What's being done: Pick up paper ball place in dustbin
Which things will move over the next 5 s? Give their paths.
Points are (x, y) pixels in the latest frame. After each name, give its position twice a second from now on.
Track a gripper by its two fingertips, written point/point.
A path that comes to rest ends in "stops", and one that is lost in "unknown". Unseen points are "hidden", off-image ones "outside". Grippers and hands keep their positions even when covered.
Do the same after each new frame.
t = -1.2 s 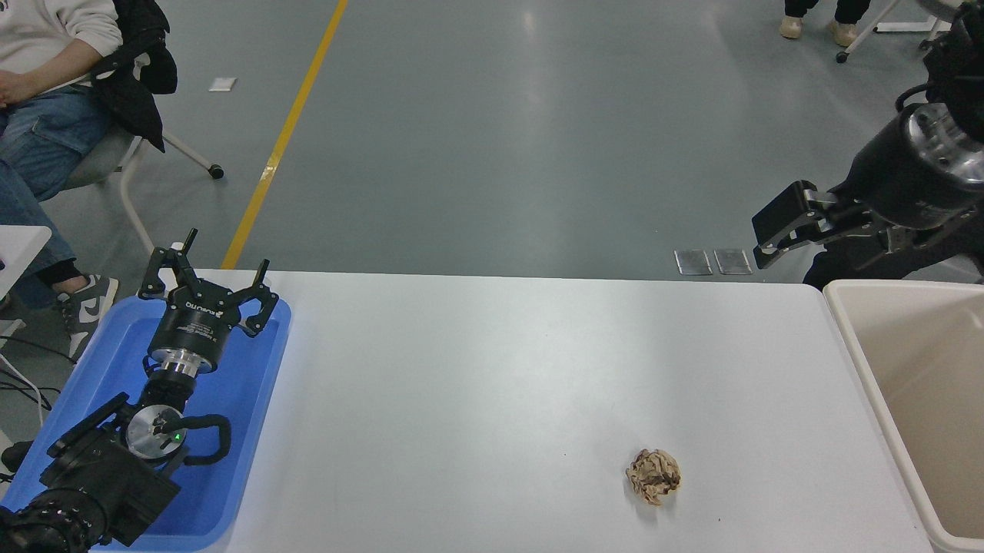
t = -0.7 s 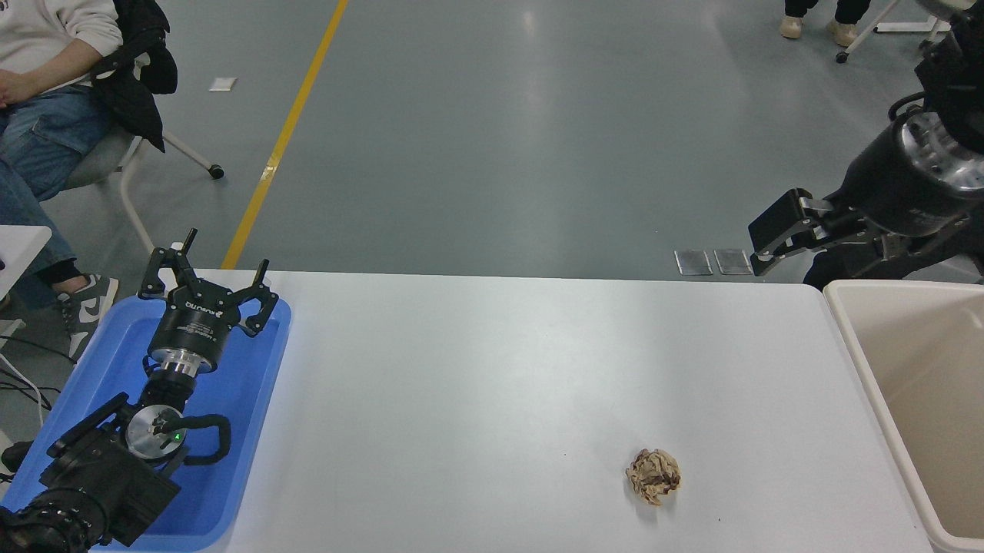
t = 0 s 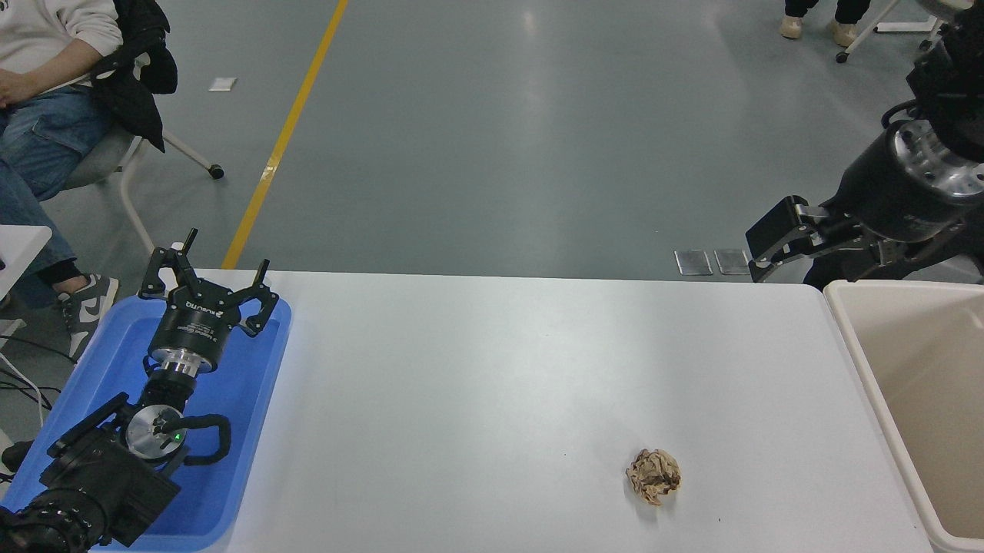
crumpled brown paper ball: (653, 476) (653, 476) (653, 476) (653, 476) (653, 476) (653, 476) (653, 476) (654, 476) (661, 475) (671, 451) (720, 346)
robot's right gripper: (760, 273)/(846, 273) (766, 275)/(851, 277) (776, 255)/(861, 260) (764, 281)/(846, 286) (728, 349)/(800, 354) (689, 412)/(754, 417) (653, 440)/(714, 447) (630, 458)/(689, 470) (661, 469)/(661, 469) (684, 440)/(684, 440) (731, 342)/(731, 342)

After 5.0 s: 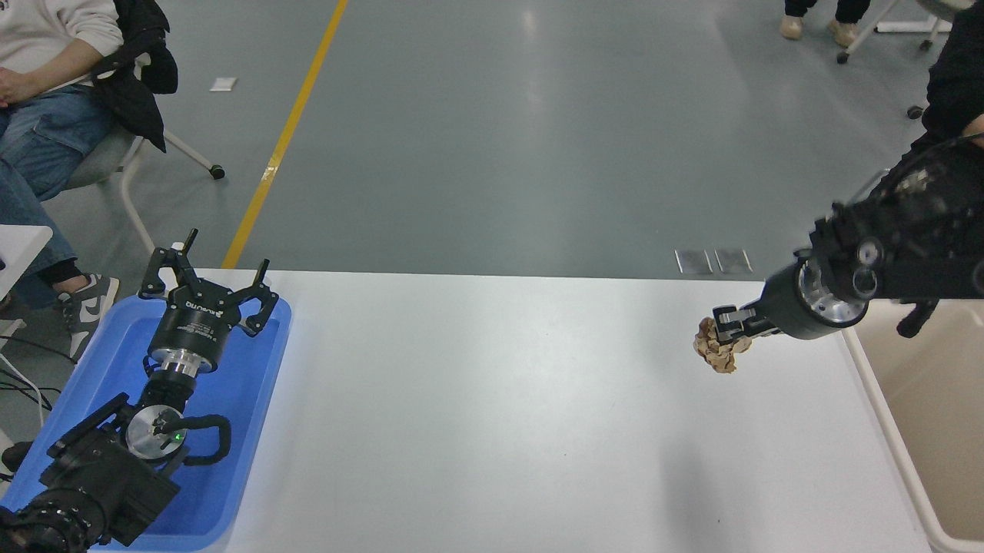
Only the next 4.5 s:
crumpled brown paper ball: (721, 344) (768, 262) (802, 246) (913, 264) (975, 313) (971, 363) (959, 395) (952, 409) hidden hidden
robot's right gripper: (732, 339)/(732, 339) (782, 249)/(782, 249) (815, 233)/(815, 233) (936, 256)/(936, 256) outside outside (964, 372)/outside (963, 352)/outside (866, 218)/(846, 273) (848, 177)/(786, 216)

